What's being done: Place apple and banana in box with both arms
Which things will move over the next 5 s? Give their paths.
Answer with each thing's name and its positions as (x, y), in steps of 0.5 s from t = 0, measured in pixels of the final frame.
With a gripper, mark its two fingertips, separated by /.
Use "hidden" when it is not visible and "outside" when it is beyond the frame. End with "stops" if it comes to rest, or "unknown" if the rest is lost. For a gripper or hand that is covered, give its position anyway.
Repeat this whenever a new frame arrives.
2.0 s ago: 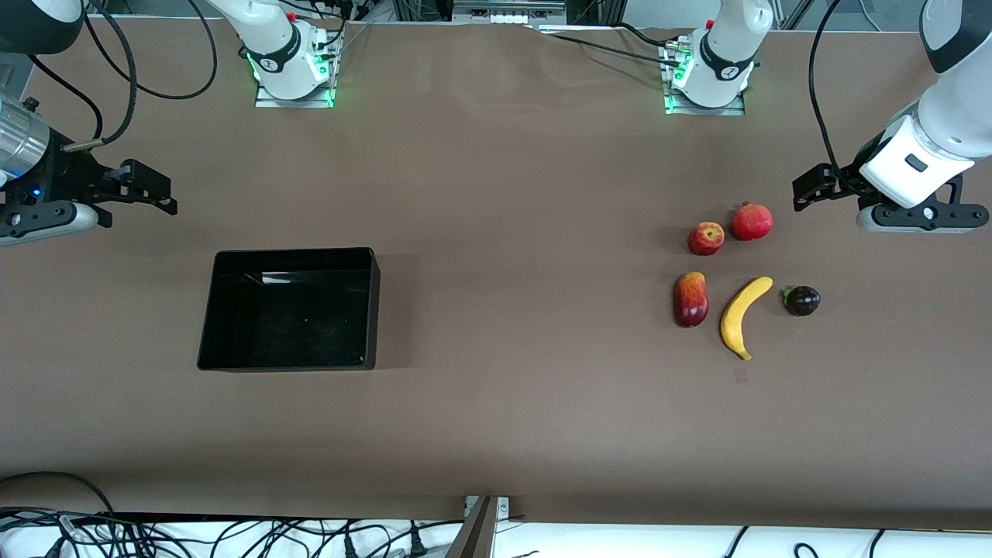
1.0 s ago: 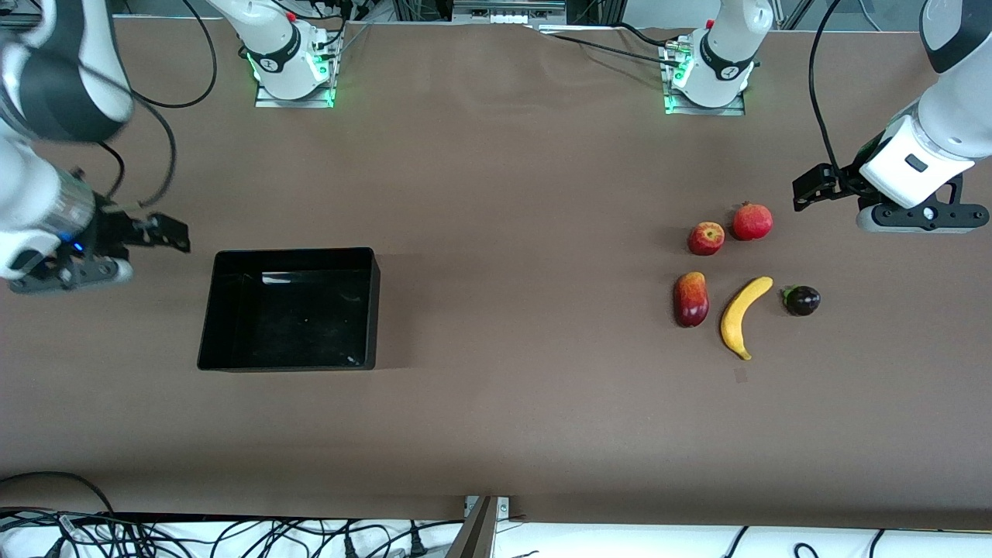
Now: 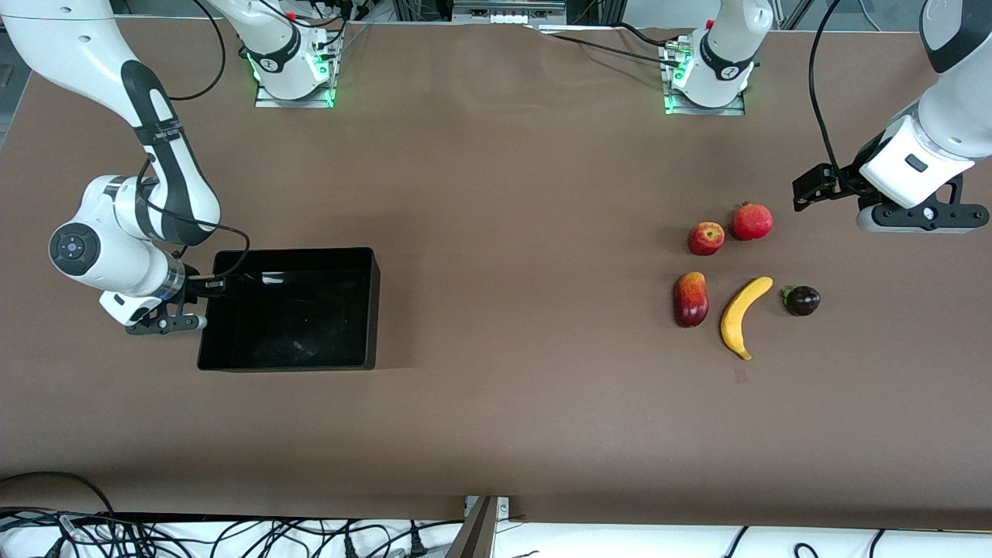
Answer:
black box: (290, 308) (287, 308) (320, 298) (356, 287) (478, 265) (567, 256) (592, 267) stops
robot's left gripper: (798, 206)/(857, 206) (798, 206)/(857, 206) (798, 206)/(857, 206) (797, 206)/(856, 206) (797, 205)/(856, 206) (797, 205)/(856, 206) (768, 194)/(824, 197) (743, 210)/(792, 216) (706, 221)/(747, 228) (690, 232)/(729, 239) (692, 238)/(718, 243)
robot's right gripper: (197, 300)/(236, 296) (215, 296)/(226, 295) (219, 298)/(220, 298) (276, 288)/(278, 287) (393, 254)/(395, 254) (488, 235)/(490, 235) (515, 247)/(517, 247) (514, 252)/(516, 252) (513, 252)/(515, 252) (504, 258)/(528, 256) (428, 271)/(477, 268)

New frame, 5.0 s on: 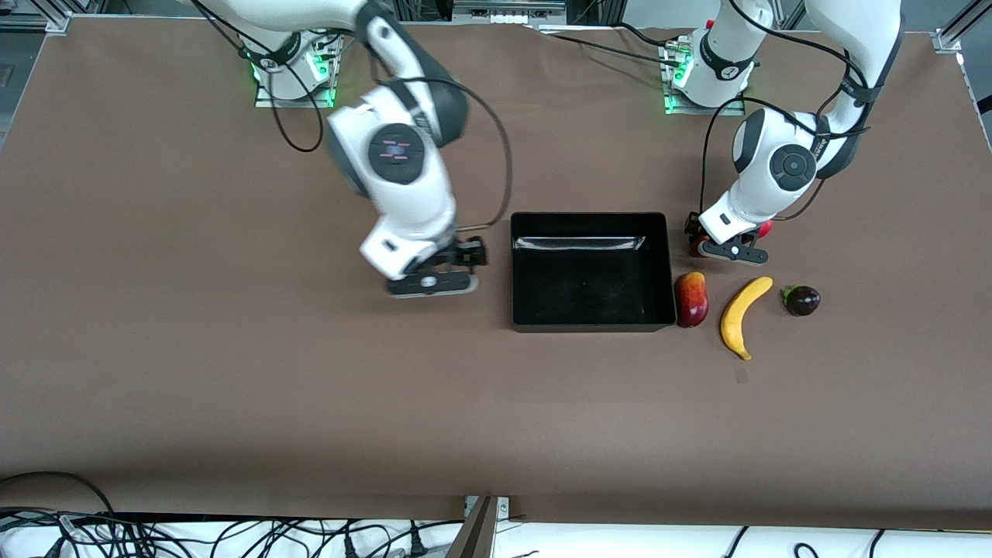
red apple: (707, 239) hidden hidden (611, 245) (611, 243) (611, 243) (611, 243) (611, 243) (611, 243) hidden (611, 243)
yellow banana: (741, 316) (741, 316) (741, 316) (741, 316) (741, 316) (741, 316) (741, 316) (743, 315) (724, 299) (606, 269) (566, 273)
robot's left gripper: (692, 238)/(719, 243) (695, 229)/(727, 234) (603, 234)/(632, 233) (594, 244)/(622, 243) (627, 246)/(671, 243) (717, 271)/(760, 288) (727, 287)/(761, 308) (735, 294)/(748, 302) (723, 267)/(738, 275) (583, 236)/(599, 240) (545, 257)/(559, 260)
robot's right gripper: (419, 271)/(469, 267) (323, 244)/(379, 238) (206, 195)/(268, 186) (146, 188)/(205, 176) (118, 191)/(178, 182) (116, 194)/(178, 185) (108, 194)/(171, 185) (113, 203)/(175, 195) (111, 213)/(173, 204) stops

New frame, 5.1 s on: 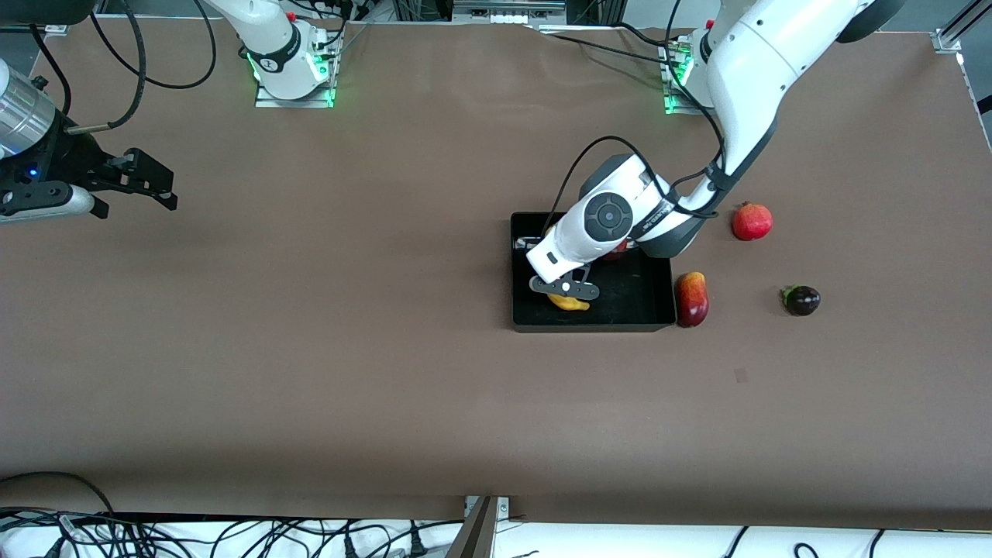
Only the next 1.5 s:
robot's left gripper: (540, 258)/(555, 260) (539, 268)/(574, 268) (648, 241)/(703, 242) (772, 217)/(832, 213)

